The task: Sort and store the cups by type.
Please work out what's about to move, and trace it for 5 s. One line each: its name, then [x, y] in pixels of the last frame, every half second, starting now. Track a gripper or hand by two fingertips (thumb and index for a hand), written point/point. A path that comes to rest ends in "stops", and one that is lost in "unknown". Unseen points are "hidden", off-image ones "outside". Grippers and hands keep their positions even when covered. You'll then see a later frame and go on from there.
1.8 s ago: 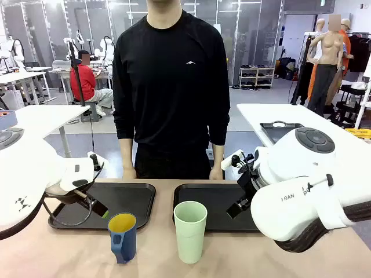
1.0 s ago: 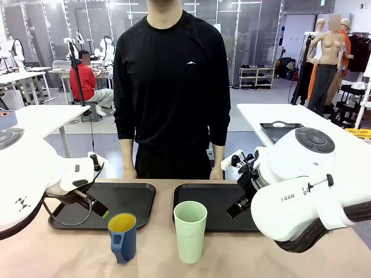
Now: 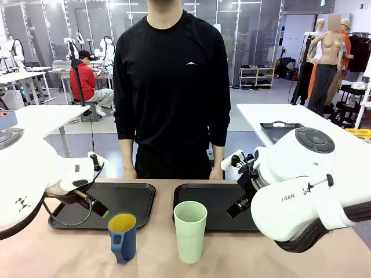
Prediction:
hand on the right: [210, 184]/[214, 192] [210, 184]/[214, 193] [210, 185]/[214, 193] [210, 185]/[214, 193] [210, 184]/[214, 193] [210, 183]/[214, 192] [209, 183]/[213, 192] [209, 183]/[213, 192] [194, 165]/[199, 175] [197, 15]/[209, 5] [186, 71]/[200, 73]
robot's left gripper: [105, 215]/[86, 201] [105, 214]/[86, 201] [111, 190]/[85, 183] [116, 183]/[87, 179] [102, 178]/[73, 174] [66, 179]/[37, 177] [65, 182]/[37, 182] stops
robot's right gripper: [251, 199]/[231, 214] [251, 197]/[230, 213] [263, 167]/[237, 182] [264, 159]/[234, 172] [275, 155]/[246, 167] [306, 168]/[277, 176] [304, 175]/[276, 182] stops

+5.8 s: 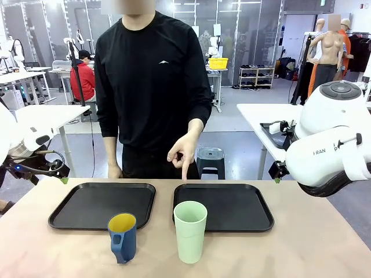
hand on the left: [122, 181]/[117, 189] [128, 181]/[124, 190] [130, 182]/[126, 190] stops
hand on the right: [169, 160]/[184, 182] [172, 163]/[187, 187] [173, 163]/[187, 188] stops
robot's right gripper: [304, 173]/[277, 180] [304, 173]/[277, 180] [304, 173]/[277, 180] [304, 173]/[277, 180] [307, 179]/[282, 192] [301, 183]/[287, 204] [308, 185]/[310, 212] [310, 182]/[313, 209] [292, 192]/[302, 219] [252, 197]/[262, 224] [232, 205]/[238, 233]

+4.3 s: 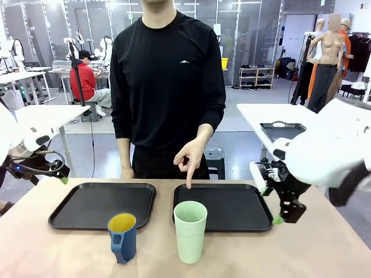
light green cup: [190, 231] [190, 231] [190, 231] [190, 231] [190, 231] [190, 231] [190, 231] [190, 231] [187, 230] [183, 229] [182, 228]
robot's right gripper: [268, 196]/[279, 223] [236, 198]/[242, 225] [231, 217]/[239, 243] [232, 214]/[238, 240] [231, 214]/[237, 240] [221, 211]/[224, 232] [209, 215]/[212, 237] [198, 217]/[203, 240] [189, 219]/[195, 241] [180, 221]/[186, 243] [175, 223]/[180, 244]

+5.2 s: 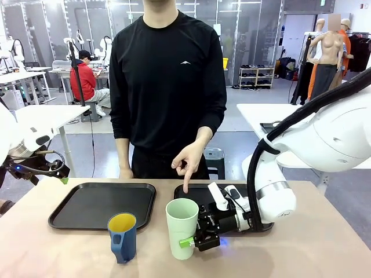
light green cup: [182, 228] [183, 227] [190, 224] [195, 220] [194, 222] [194, 222] [194, 222] [194, 222] [194, 222] [186, 209] [167, 190]
hand on the left: [132, 182]/[127, 191] [132, 183]/[127, 191] [133, 185]/[129, 193] [134, 183]/[129, 191] [133, 175]/[128, 183] [126, 134]/[120, 139] [118, 97]/[108, 100] [127, 154]/[112, 175] [129, 155]/[116, 176] [135, 156]/[122, 176] [138, 156]/[124, 177]
hand on the right: [173, 167]/[185, 193] [176, 159]/[184, 170] [208, 178]/[213, 185] [207, 180]/[211, 188] [203, 181]/[208, 189] [201, 182]/[206, 190] [202, 180]/[206, 187] [200, 175]/[204, 179] [200, 176]/[205, 180] [202, 177]/[207, 184] [205, 177]/[209, 185]
robot's right gripper: [174, 225]/[179, 243] [174, 225]/[179, 244] [179, 221]/[187, 243] [185, 216]/[193, 237] [184, 219]/[192, 240] [184, 219]/[192, 240] [184, 219]/[192, 240] [184, 219]/[192, 240] [184, 219]/[192, 240] [179, 210]/[187, 230] [162, 187]/[167, 203]

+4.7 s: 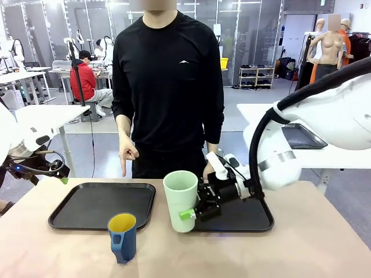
light green cup: [181, 200] [157, 183] [134, 176] [119, 179] [118, 184] [118, 188] stops
robot's right gripper: [174, 200]/[181, 218] [153, 181]/[157, 195] [128, 173]/[129, 186] [116, 176]/[113, 189] [115, 184]/[112, 196] [117, 185]/[113, 198] [118, 185]/[114, 201] [120, 186]/[116, 202] [127, 184]/[124, 198] [138, 181]/[133, 194] [137, 181]/[132, 195]

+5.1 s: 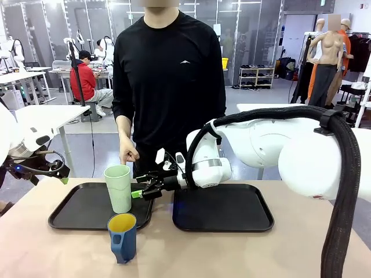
hand on the left: [139, 158]/[124, 179] [138, 158]/[123, 179] [138, 158]/[123, 179] [136, 165]/[126, 180] [134, 171]/[129, 181] [133, 174]/[130, 182] [133, 174]/[130, 182] [133, 174]/[129, 182] [121, 125]/[113, 133] [124, 126]/[112, 141] [132, 142]/[116, 167]
robot's right gripper: [137, 181]/[132, 195] [137, 181]/[133, 195] [143, 179]/[137, 193] [175, 185]/[168, 201] [226, 195]/[220, 216] [249, 196]/[247, 218] stops

